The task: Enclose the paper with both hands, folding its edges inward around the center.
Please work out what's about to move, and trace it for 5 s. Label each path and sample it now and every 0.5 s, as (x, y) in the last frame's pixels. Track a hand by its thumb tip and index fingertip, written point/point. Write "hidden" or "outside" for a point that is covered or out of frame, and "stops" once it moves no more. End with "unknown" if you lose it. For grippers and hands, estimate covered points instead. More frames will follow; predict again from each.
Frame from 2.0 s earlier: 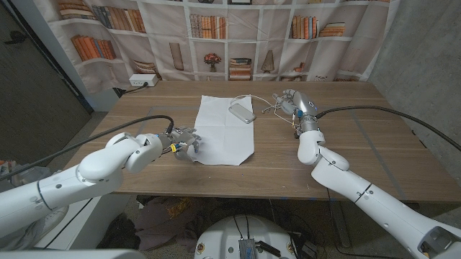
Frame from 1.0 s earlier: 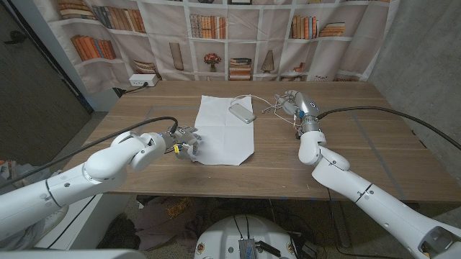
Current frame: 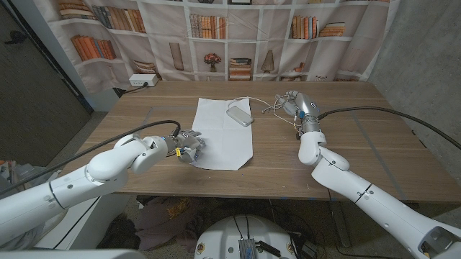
white paper sheet: (222, 134) (223, 134) (223, 134) (223, 134) (223, 134) (223, 133) (222, 127) (221, 121) (223, 119) (225, 116) (225, 114)
left robot hand: (197, 158)/(201, 150) (198, 158)/(201, 150) (197, 160)/(200, 152) (192, 165)/(197, 157) (192, 165)/(196, 157) (193, 162)/(197, 155) (197, 155)/(199, 147) (201, 148)/(201, 140) (200, 140)/(199, 133) (200, 131)/(197, 126) (197, 123)/(192, 119)

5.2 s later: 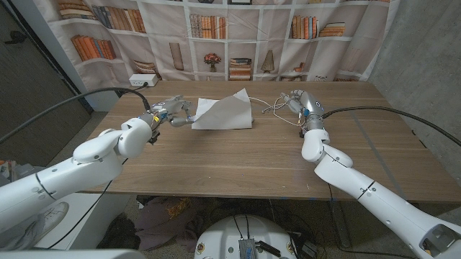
left robot hand: (195, 120)/(189, 116) (187, 113)/(183, 109) (190, 109)/(186, 104) (192, 107)/(187, 102) (191, 105)/(187, 100) (191, 102)/(188, 96) (193, 98)/(189, 90) (195, 94)/(191, 84) (192, 93)/(189, 83) (193, 98)/(189, 86) (194, 104)/(192, 94)
right robot hand: (281, 94)/(291, 92) (282, 94)/(291, 93) (282, 96)/(290, 94) (281, 96)/(290, 95) (280, 95)/(290, 94) (281, 94)/(291, 93) (283, 94)/(293, 93) (285, 94)/(295, 92) (285, 95)/(294, 93) (282, 97)/(287, 96) (276, 99)/(280, 97)

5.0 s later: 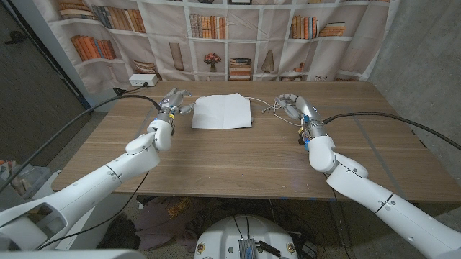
left robot hand: (194, 104)/(192, 94) (197, 107)/(191, 95) (199, 108)/(190, 95) (197, 106)/(187, 93) (194, 104)/(184, 93) stops
right robot hand: (276, 99)/(280, 97) (272, 103)/(273, 100) (269, 107)/(266, 102) (266, 108)/(262, 102) (264, 109)/(259, 103) (262, 108)/(253, 102) (256, 109)/(246, 103) (246, 109)/(241, 104) (239, 108)/(238, 104) (234, 108)/(234, 103) (233, 109)/(232, 103)

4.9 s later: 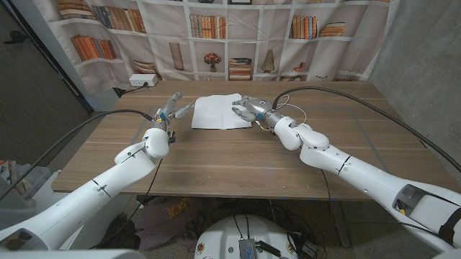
left robot hand: (194, 104)/(183, 94) (193, 102)/(182, 91) (194, 102)/(183, 92) (194, 103)/(184, 92) (194, 104)/(183, 94) (191, 103)/(181, 94) (187, 99)/(177, 91) (183, 95)/(175, 88) (181, 90)/(174, 88) stops
right robot hand: (233, 109)/(232, 103) (232, 110)/(231, 103) (232, 115)/(231, 107) (231, 117)/(230, 110) (230, 119)/(230, 112) (230, 119)/(230, 113) (229, 119)/(230, 113) (229, 119)/(230, 112) (229, 119)/(230, 112) (231, 118)/(232, 112) (233, 117)/(234, 111)

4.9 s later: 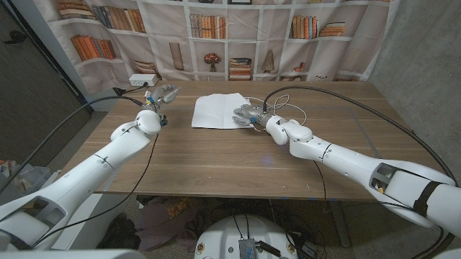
left robot hand: (180, 89)/(173, 87) (180, 90)/(174, 89) (178, 90)/(173, 89) (178, 92)/(173, 91) (181, 95)/(176, 92) (183, 96)/(179, 92) (185, 96)/(181, 93) (188, 97)/(184, 94) stops

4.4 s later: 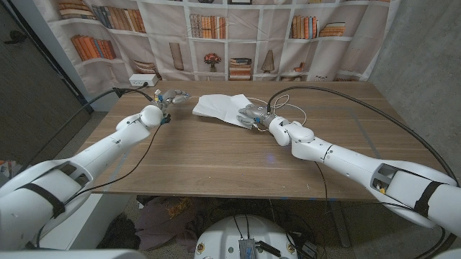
left robot hand: (190, 96)/(186, 93) (191, 98)/(185, 93) (192, 100)/(185, 93) (194, 102)/(186, 95) (198, 104)/(189, 98) (202, 102)/(193, 96) (202, 102)/(196, 95) (202, 106)/(201, 97) (204, 109)/(207, 100) (207, 108)/(212, 100) (215, 106)/(222, 98)

